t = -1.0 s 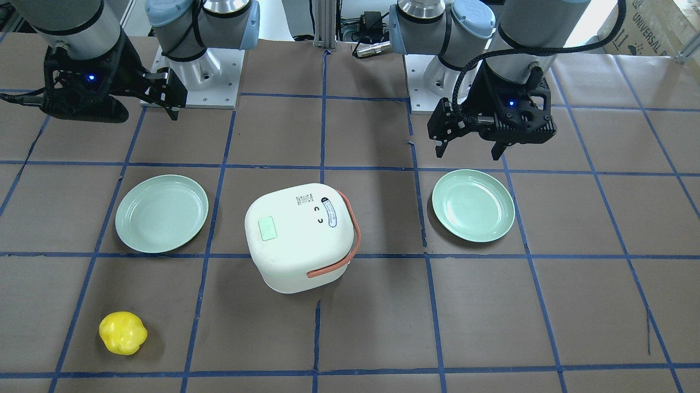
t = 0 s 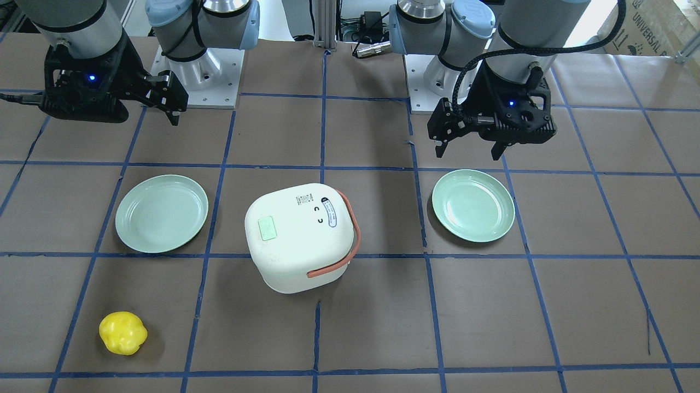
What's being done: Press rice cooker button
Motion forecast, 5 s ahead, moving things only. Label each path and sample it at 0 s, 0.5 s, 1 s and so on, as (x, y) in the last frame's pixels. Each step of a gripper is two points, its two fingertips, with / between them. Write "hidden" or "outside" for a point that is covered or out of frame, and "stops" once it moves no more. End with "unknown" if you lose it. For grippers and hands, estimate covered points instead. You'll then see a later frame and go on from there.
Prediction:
robot's right gripper: (175, 121)/(118, 117) (224, 142)/(170, 139) (255, 178)/(227, 179) (252, 213)/(250, 213) (255, 224)/(254, 224) (265, 229)/(264, 229) (269, 233)/(268, 233) (267, 225)/(264, 225) (264, 171)/(228, 172) (244, 123)/(181, 121) (219, 112)/(158, 110)

